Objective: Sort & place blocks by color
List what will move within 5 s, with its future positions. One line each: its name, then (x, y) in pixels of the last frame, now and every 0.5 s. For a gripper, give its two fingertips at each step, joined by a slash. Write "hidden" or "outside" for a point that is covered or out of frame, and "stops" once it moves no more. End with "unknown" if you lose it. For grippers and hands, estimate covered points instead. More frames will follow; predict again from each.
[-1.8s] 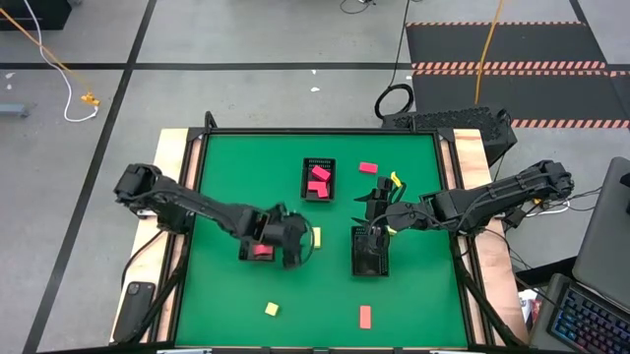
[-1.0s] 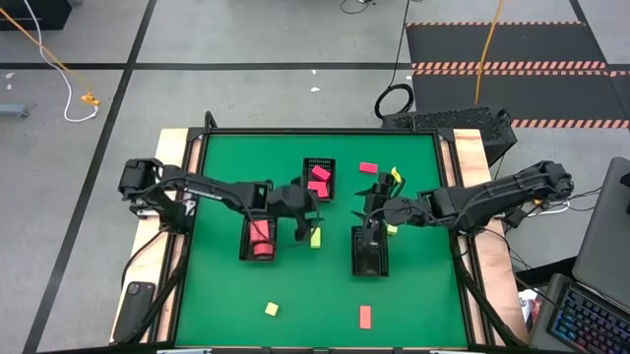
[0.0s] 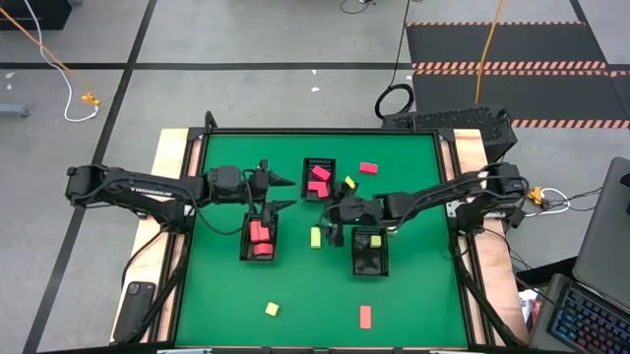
long yellow block: (315, 237) (315, 237) (315, 237) (315, 237) (315, 237) (315, 237) (319, 233) (331, 225) hidden hidden (360, 245)
robot's left gripper: (296, 185)/(297, 202) (291, 196)/(292, 212) stops
robot's right gripper: (313, 224)/(317, 202) (311, 241)/(313, 215) (314, 244)/(315, 218) (311, 245)/(313, 220) (311, 248)/(312, 223) (313, 247)/(313, 228) (313, 240)/(313, 223) (349, 241)/(350, 222) (361, 254)/(362, 235) (363, 255)/(365, 234) (368, 246)/(372, 224)

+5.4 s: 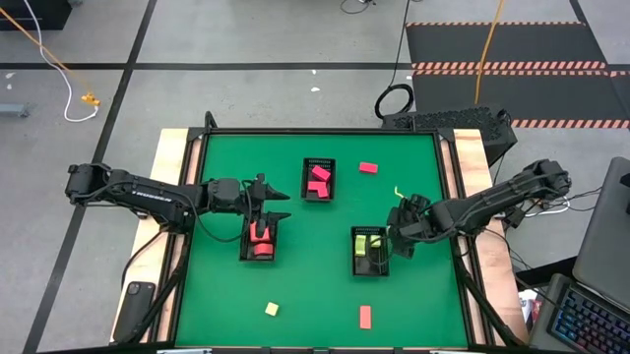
small yellow block: hidden hidden hidden hidden hidden (388, 226) hidden (375, 252) stops
robot's left gripper: (291, 199)/(291, 215) (291, 199)/(291, 215) (290, 199)/(291, 215) (290, 199)/(291, 215) (290, 199)/(291, 215) (290, 199)/(291, 215) (290, 196)/(292, 212) (290, 196)/(292, 212) (292, 221)/(289, 238) (279, 256)/(273, 275) (280, 283)/(270, 309)
robot's right gripper: (395, 234)/(402, 213) (393, 235)/(399, 215) (390, 235)/(394, 216) (390, 232)/(393, 219) (397, 229)/(398, 222) (393, 228)/(394, 221) (377, 257)/(377, 249) (375, 262)/(376, 243) (373, 254)/(374, 236) (369, 246)/(370, 229) (371, 245)/(372, 226)

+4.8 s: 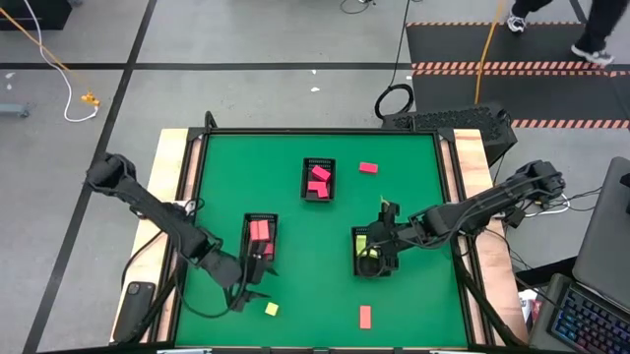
small yellow block: (272, 309) hidden hidden hidden hidden (298, 267) (316, 234) (323, 220) (326, 214) stops
robot's left gripper: (278, 276)/(271, 297) (282, 290)/(272, 318) (278, 301)/(269, 324) (279, 299)/(271, 321) (278, 302)/(272, 318) (293, 282)/(291, 291) (319, 225)/(320, 234) (327, 211)/(328, 221) stops
robot's right gripper: (369, 246)/(369, 228) (372, 244)/(373, 225) (371, 244)/(372, 225) (371, 244)/(372, 225) (371, 244)/(372, 225) (364, 246)/(364, 227) (344, 239)/(347, 220) (335, 222)/(338, 208) (326, 220)/(329, 206) (323, 215)/(326, 202) (320, 215)/(323, 204)

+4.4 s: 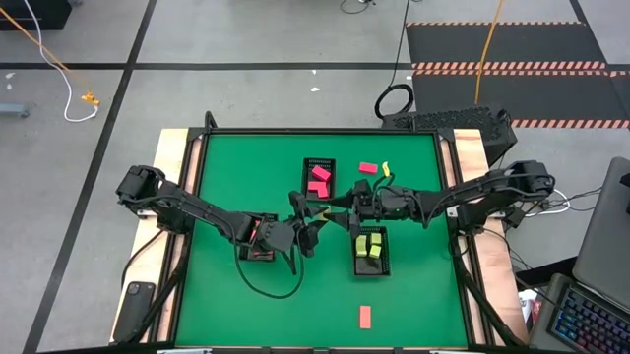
small yellow block: (326, 214) (325, 215) (324, 216) (328, 220) (347, 239) (367, 258) (368, 260) (369, 263) stops
robot's left gripper: (329, 208)/(330, 217) (329, 209)/(330, 217) (328, 208)/(329, 218) (328, 207)/(330, 225) (322, 205)/(330, 232) (325, 233)/(325, 260) (321, 235)/(323, 262) (320, 224)/(321, 250) (306, 198)/(304, 223) (296, 190)/(296, 214) (297, 188)/(297, 213)
robot's right gripper: (323, 214)/(326, 202) (320, 216)/(323, 204) (321, 215)/(322, 209) (325, 225)/(325, 218) (358, 238)/(358, 230) (367, 261)/(366, 253) (368, 266)/(365, 252) (360, 227)/(362, 214) (362, 171)/(367, 160) (367, 172)/(371, 161) (368, 170)/(371, 160)

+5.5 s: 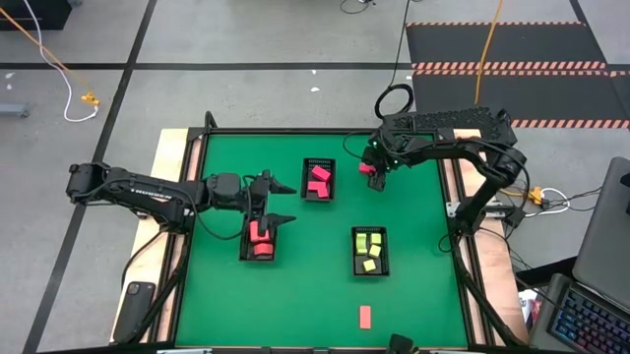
bright pink block: (368, 167) (366, 171) (347, 176) (327, 182) (317, 185) stops
robot's left gripper: (297, 193)/(296, 218) (296, 193)/(296, 218) (294, 185)/(298, 210) (294, 185)/(298, 210) (294, 186)/(297, 211) (293, 187)/(297, 212) (292, 185)/(296, 210) (291, 184)/(296, 206) (291, 182)/(297, 205) (287, 176)/(297, 193) (289, 189)/(297, 207)
robot's right gripper: (366, 175)/(369, 165) (366, 174)/(367, 168) (341, 179)/(341, 171) (318, 184)/(319, 177) (316, 189)/(317, 180) (319, 192)/(320, 177) (353, 236)/(351, 219) (371, 272)/(371, 256) (373, 296)/(370, 279) (379, 308)/(367, 297) (373, 316)/(359, 309)

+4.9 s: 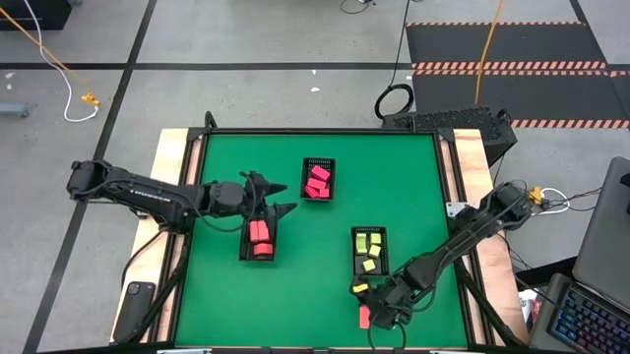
salmon red block: (365, 317) (365, 317) (365, 319) (342, 286) (319, 254) (300, 221) (297, 218) stops
robot's left gripper: (288, 187)/(297, 204) (290, 200)/(296, 219) (290, 200)/(296, 220) (290, 200)/(296, 220) (292, 206)/(294, 235) (293, 207)/(297, 237) (294, 207)/(297, 237) (294, 206)/(297, 236) (296, 209)/(299, 227) stops
robot's right gripper: (372, 315)/(359, 307) (370, 319)/(357, 313) (368, 319)/(360, 315) (361, 319)/(353, 315) (323, 259)/(321, 250) (302, 224)/(302, 215) (300, 221)/(299, 212) stops

